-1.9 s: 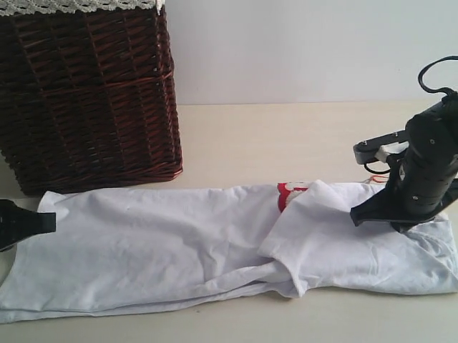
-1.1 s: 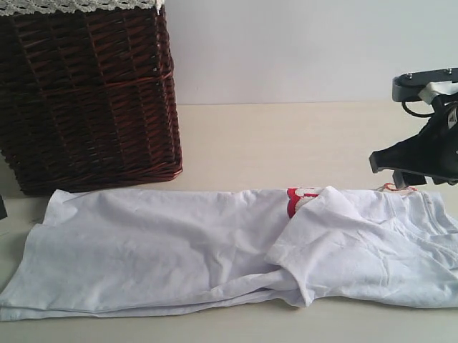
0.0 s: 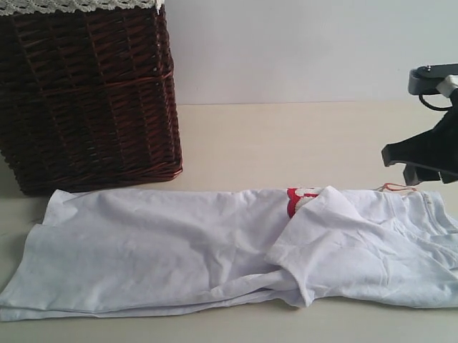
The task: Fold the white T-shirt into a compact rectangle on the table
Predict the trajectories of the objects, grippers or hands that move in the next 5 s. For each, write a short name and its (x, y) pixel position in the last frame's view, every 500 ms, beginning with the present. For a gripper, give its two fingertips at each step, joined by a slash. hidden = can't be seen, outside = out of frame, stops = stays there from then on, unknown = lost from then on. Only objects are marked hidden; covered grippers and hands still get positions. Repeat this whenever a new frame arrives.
white T-shirt with red lettering: (235, 249) (235, 249) (235, 249) (235, 249) (235, 249) (237, 249) (242, 249) (294, 237) (358, 232) (308, 228) (258, 250)
left gripper: outside outside (30, 229)/(36, 191) (35, 239)/(41, 204) (42, 252)/(47, 220) (68, 252)/(69, 243) (79, 229)/(81, 219) (234, 151)/(238, 140) (404, 160)/(408, 152) (259, 134)/(267, 122) (131, 198)/(139, 185)
right gripper: (409, 186)/(404, 177) (374, 176)/(369, 168) (357, 173)/(352, 164) (354, 175)/(349, 165) (354, 177)/(349, 168) (354, 177)/(348, 168) (360, 149)/(354, 138) (376, 116)/(371, 102) outside outside outside

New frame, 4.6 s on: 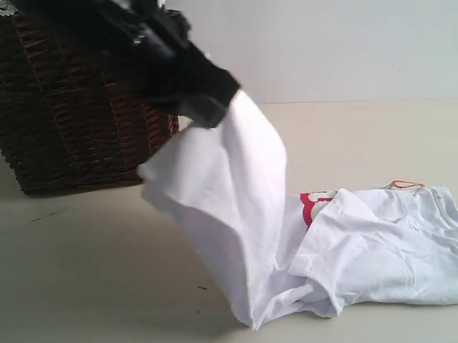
white T-shirt with red lettering: (292, 227) (249, 256) (234, 267) (235, 267) (235, 267) (238, 266) (246, 264) (228, 253) (175, 273) (134, 286) (134, 286)
left gripper: (215, 126)/(224, 112) (110, 217)/(118, 204) (44, 198)/(55, 182) outside outside outside outside outside outside outside outside
right gripper: outside outside (439, 141)/(431, 114) (448, 207)/(443, 181) (446, 245)/(442, 223) (449, 249)/(441, 242) (457, 228)/(454, 222) (372, 148)/(364, 143) (167, 209)/(159, 204) (81, 276)/(74, 272) (136, 255)/(129, 250)

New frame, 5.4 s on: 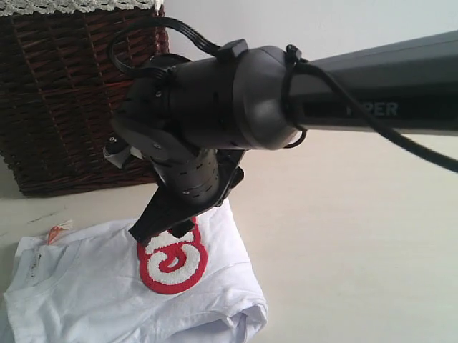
white T-shirt with red lettering: (133, 286) (133, 286) (133, 286) (133, 286) (133, 286) (133, 286) (133, 286) (133, 286) (133, 286) (172, 259) (269, 220)
right gripper: (180, 237)/(173, 232) (185, 225)/(178, 221) (189, 213)/(183, 210) (190, 211)/(183, 207) (190, 211)/(183, 207) (190, 211)/(183, 207) (187, 209)/(180, 205) (174, 208)/(167, 204) (174, 239)/(167, 235) (210, 242)/(203, 239) (304, 209)/(297, 205)

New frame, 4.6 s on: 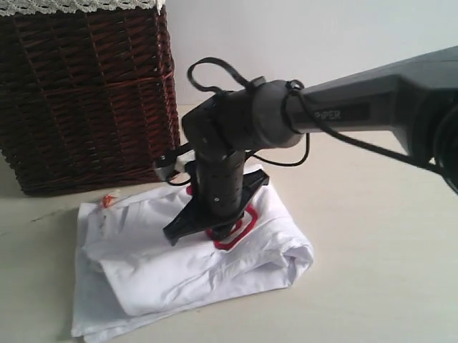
white T-shirt with red lettering: (185, 249) (291, 212) (292, 208) stops
right gripper: (223, 239)/(215, 236) (325, 201)/(318, 197) (320, 198)/(313, 194) (316, 195)/(310, 191) outside outside outside outside outside outside outside

